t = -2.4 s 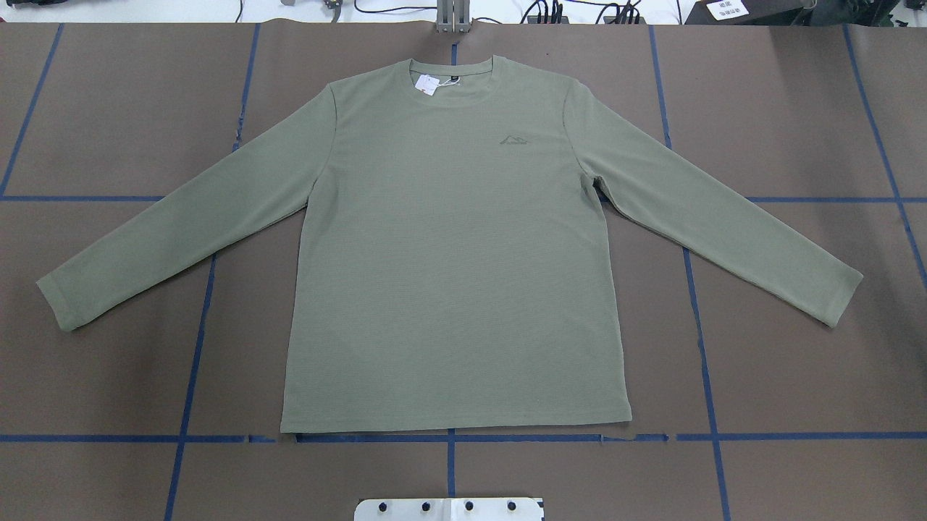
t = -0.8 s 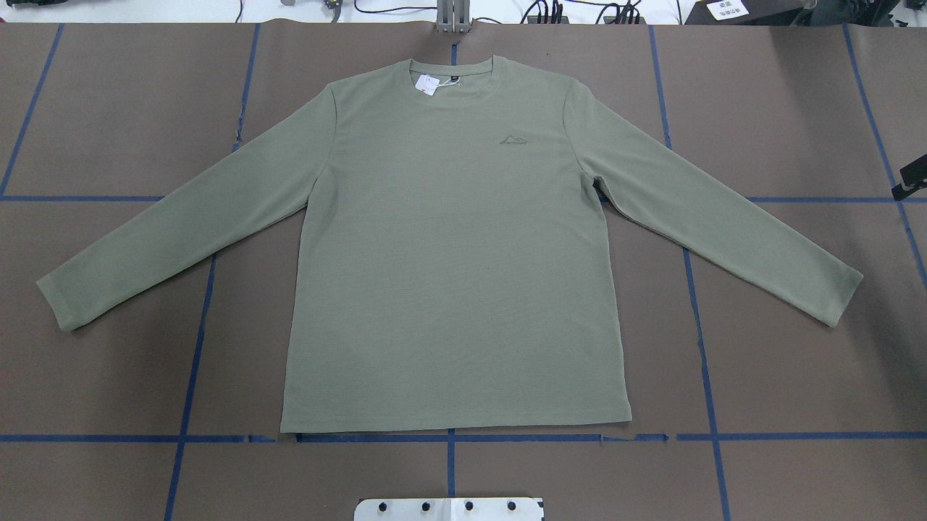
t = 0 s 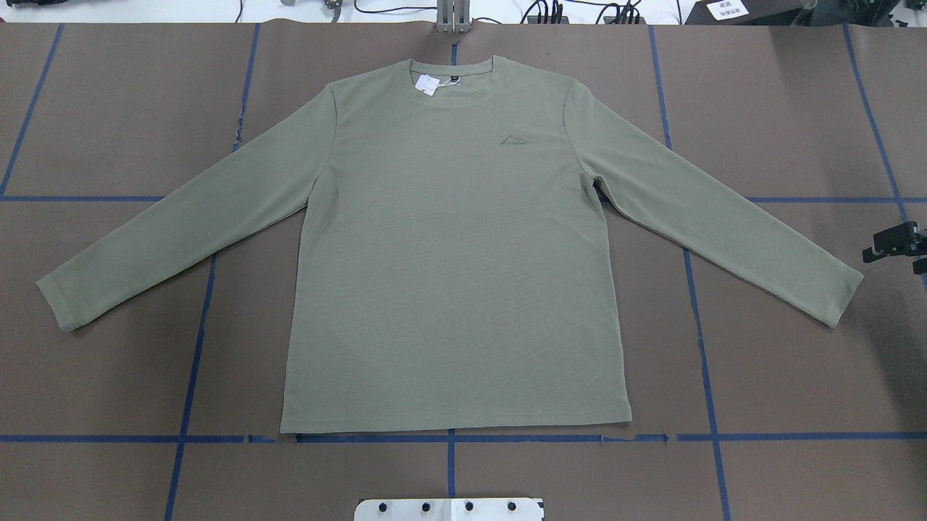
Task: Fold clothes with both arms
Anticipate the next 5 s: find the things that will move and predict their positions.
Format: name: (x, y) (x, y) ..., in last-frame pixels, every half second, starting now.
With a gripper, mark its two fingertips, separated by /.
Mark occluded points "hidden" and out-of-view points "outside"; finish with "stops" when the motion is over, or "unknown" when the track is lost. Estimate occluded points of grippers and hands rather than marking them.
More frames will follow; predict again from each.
green long-sleeve shirt: (453, 246) (453, 246) (453, 246) (453, 246) (453, 246) (453, 246) (452, 245) (443, 244) (430, 243) (419, 246) (416, 247)
robot's right gripper: (865, 258)/(911, 269) (854, 268)/(899, 278) (841, 266)/(884, 277) (836, 268)/(874, 277) (840, 271)/(864, 277) (847, 272)/(848, 273) (821, 249)/(822, 250) (724, 193)/(726, 193) (569, 116)/(570, 117) (414, 92)/(416, 93) (328, 129)/(330, 130)

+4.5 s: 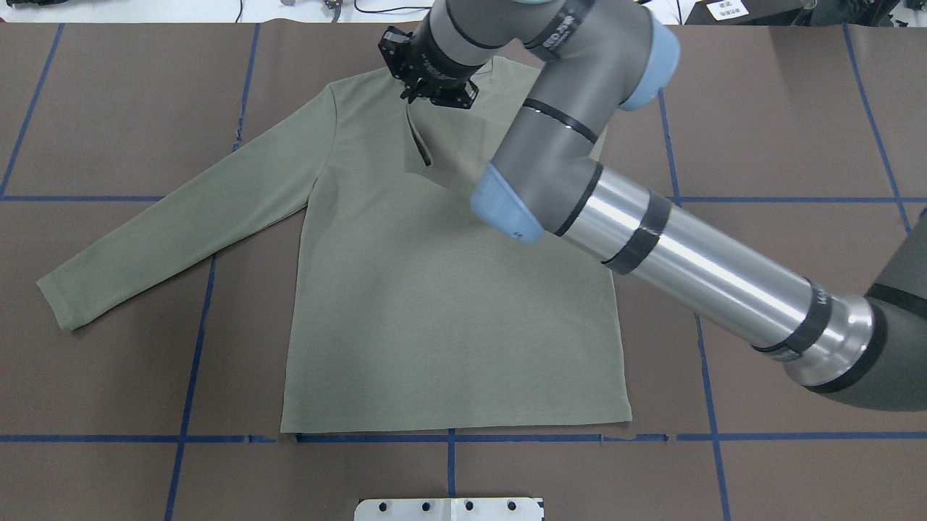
robot's left gripper: outside outside outside outside/(2, 175) outside/(21, 239) outside/(36, 275) (13, 279)/(50, 284) (28, 284)/(63, 289) (41, 286)/(63, 289) (64, 291)/(65, 291) (138, 237)/(139, 237)
robot's right gripper: (410, 93)/(412, 94) (326, 130)/(328, 131) (309, 139)/(315, 143) (280, 120)/(323, 145) (384, 115)/(431, 148) (506, 107)/(552, 138) (618, 100)/(664, 127) (643, 105)/(689, 131) (644, 105)/(690, 131) (646, 107)/(692, 132) (668, 107)/(714, 132)

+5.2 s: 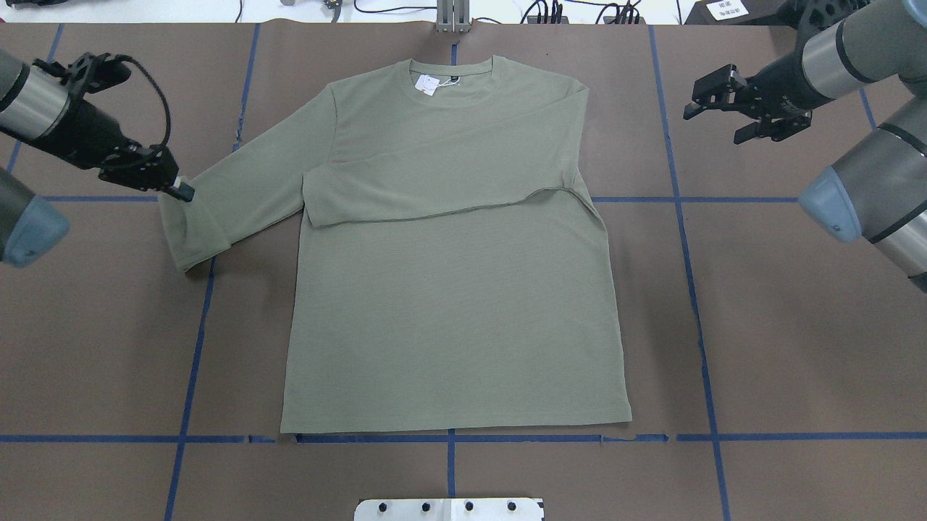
green long-sleeve shirt: (430, 246) (439, 247) (447, 248) stops
robot's left gripper: (195, 197)/(196, 197) (364, 130)/(365, 130) (524, 133)/(525, 133) (563, 142)/(565, 142) (570, 143)/(592, 132) (534, 170)/(581, 148) (440, 200)/(482, 183) (404, 212)/(445, 196) stops
robot's right gripper: (686, 116)/(732, 138) (729, 129)/(776, 151) (782, 147)/(830, 165) (791, 149)/(839, 167) (772, 150)/(820, 170) (668, 198)/(715, 225) (606, 296)/(652, 325) (584, 364)/(629, 392) (587, 386)/(633, 412) (593, 393)/(639, 419) (597, 396)/(639, 419)

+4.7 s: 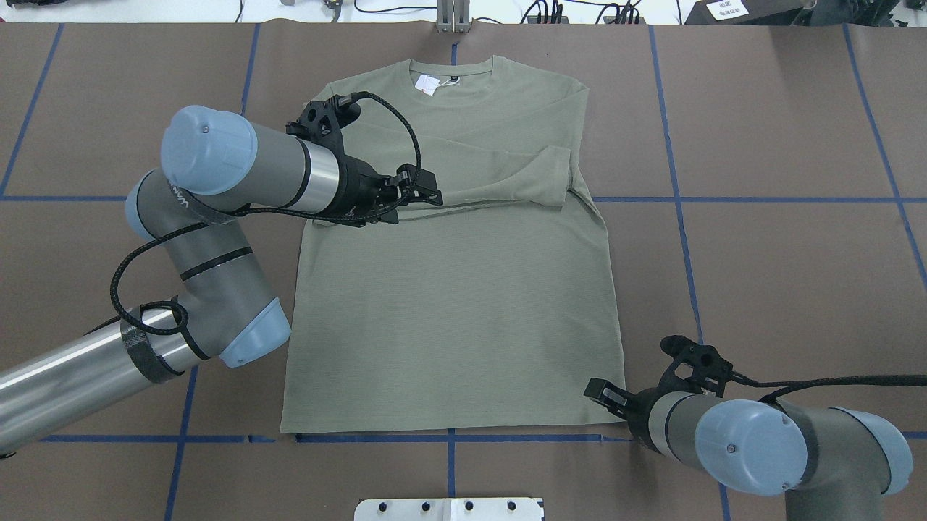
green long-sleeve shirt: (453, 250) (453, 250) (453, 250) (453, 250) (453, 250) (453, 250) (453, 250) (453, 250) (454, 252) (460, 266) (465, 287)
robot's left gripper: (399, 216)/(439, 200) (398, 216)/(439, 200) (398, 216)/(438, 199) (361, 252)/(400, 230) (307, 359)/(353, 339) (281, 425)/(325, 406) (276, 439)/(318, 421) (279, 436)/(312, 423) (291, 429)/(291, 429) (295, 452)/(296, 451) (305, 470)/(305, 469)
robot's right gripper: (594, 394)/(639, 419) (599, 397)/(638, 419) (619, 411)/(623, 414) (620, 413)/(621, 414) (618, 413)/(619, 414) (617, 412)/(619, 413) (620, 410)/(621, 411) (621, 409)/(622, 410) (622, 410)/(624, 411) (640, 429)/(642, 430) (654, 446)/(655, 447)

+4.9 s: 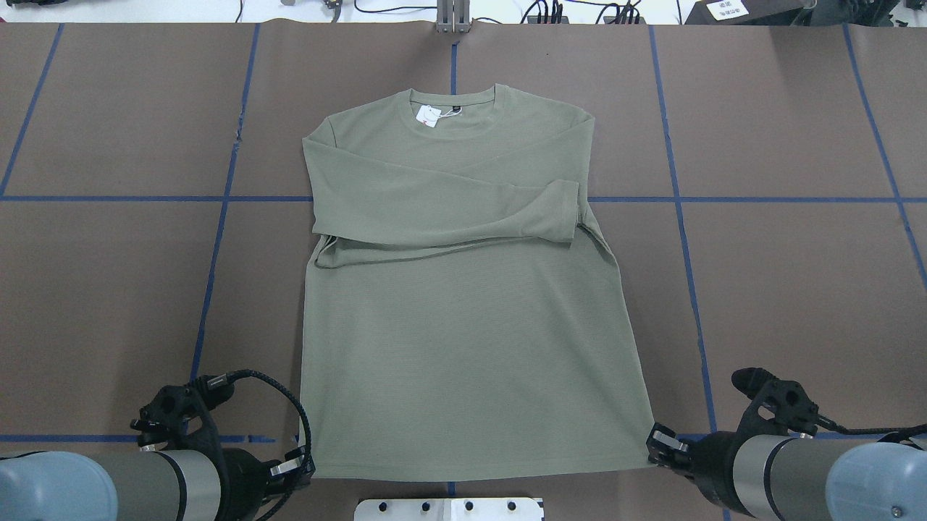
green long-sleeve shirt: (465, 292) (461, 249) (459, 208) (456, 195) (455, 187) stops
robot's left gripper: (303, 473)/(304, 473) (334, 323)/(334, 323) (307, 182)/(308, 182) (285, 119)/(285, 118) (298, 116)/(298, 116) (303, 117)/(303, 117) (300, 121)/(303, 120) (284, 130)/(301, 125) stops
robot's right gripper: (653, 452)/(654, 453) (626, 331)/(627, 332) (618, 198)/(619, 198) (621, 135)/(622, 136) (605, 130)/(606, 130) (601, 129)/(602, 130) (590, 121)/(597, 124) (590, 143)/(610, 152) (606, 222)/(637, 239) (596, 248)/(626, 267) (593, 254)/(619, 270)

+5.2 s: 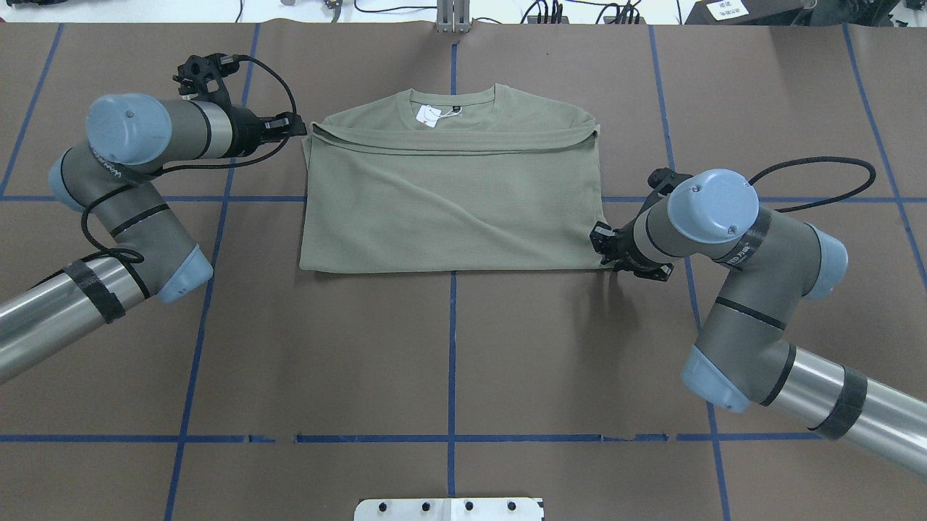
green long-sleeve shirt: (455, 187) (456, 187) (480, 221) (511, 279) (523, 305) (523, 307) (523, 307) (523, 307) (501, 300) (469, 290) (430, 246)
robot's left gripper: (281, 136)/(305, 130) (282, 136)/(306, 130) (285, 145)/(311, 138) (296, 189)/(324, 174) (306, 220)/(335, 200) (321, 279)/(351, 257) (335, 301)/(361, 284) (342, 293)/(354, 285) (335, 271)/(336, 271) (303, 201)/(304, 200) (314, 94)/(315, 94)
robot's right gripper: (601, 258)/(617, 268) (611, 263)/(612, 263) (620, 339)/(621, 340) (626, 451)/(628, 451) (615, 499)/(635, 509) (617, 387)/(670, 424) (628, 325)/(677, 363) (627, 322)/(676, 359) (628, 321)/(676, 358) (628, 320)/(677, 357) (633, 305)/(680, 343)

